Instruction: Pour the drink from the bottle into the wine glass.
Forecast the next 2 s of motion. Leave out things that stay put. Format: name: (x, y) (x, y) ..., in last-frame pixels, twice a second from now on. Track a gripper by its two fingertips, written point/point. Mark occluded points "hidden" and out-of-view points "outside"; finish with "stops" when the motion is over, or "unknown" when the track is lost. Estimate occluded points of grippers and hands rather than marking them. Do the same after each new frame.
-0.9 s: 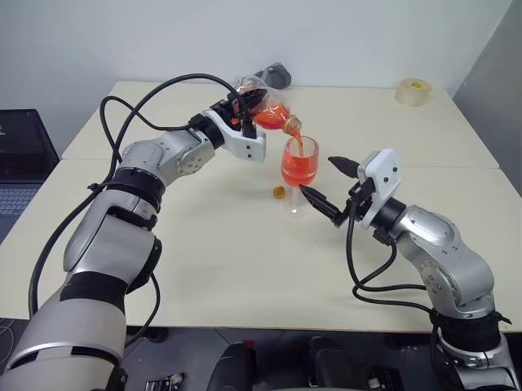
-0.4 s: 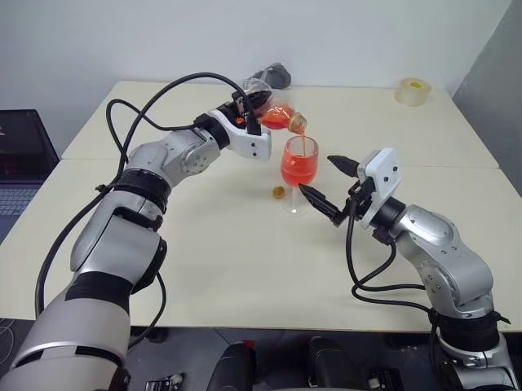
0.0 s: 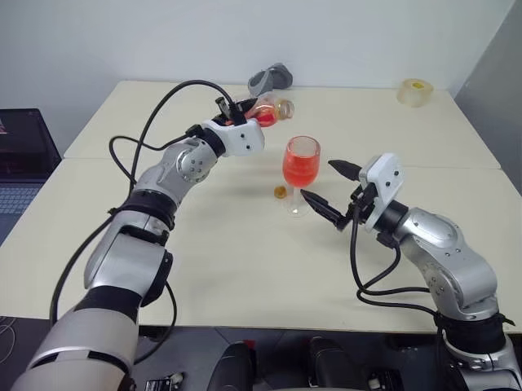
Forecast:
clear plastic bottle with red drink: (259, 112) (221, 122) (194, 156) (188, 163) (188, 163)
left gripper: (248, 121)/(258, 99) (207, 125)/(230, 130) (181, 157)/(204, 157) (174, 170)/(208, 173) (152, 186)/(190, 192)
right gripper: (300, 190)/(328, 161) (285, 214)/(307, 178) (265, 227)/(284, 189) (264, 236)/(282, 199) (330, 208)/(359, 191)

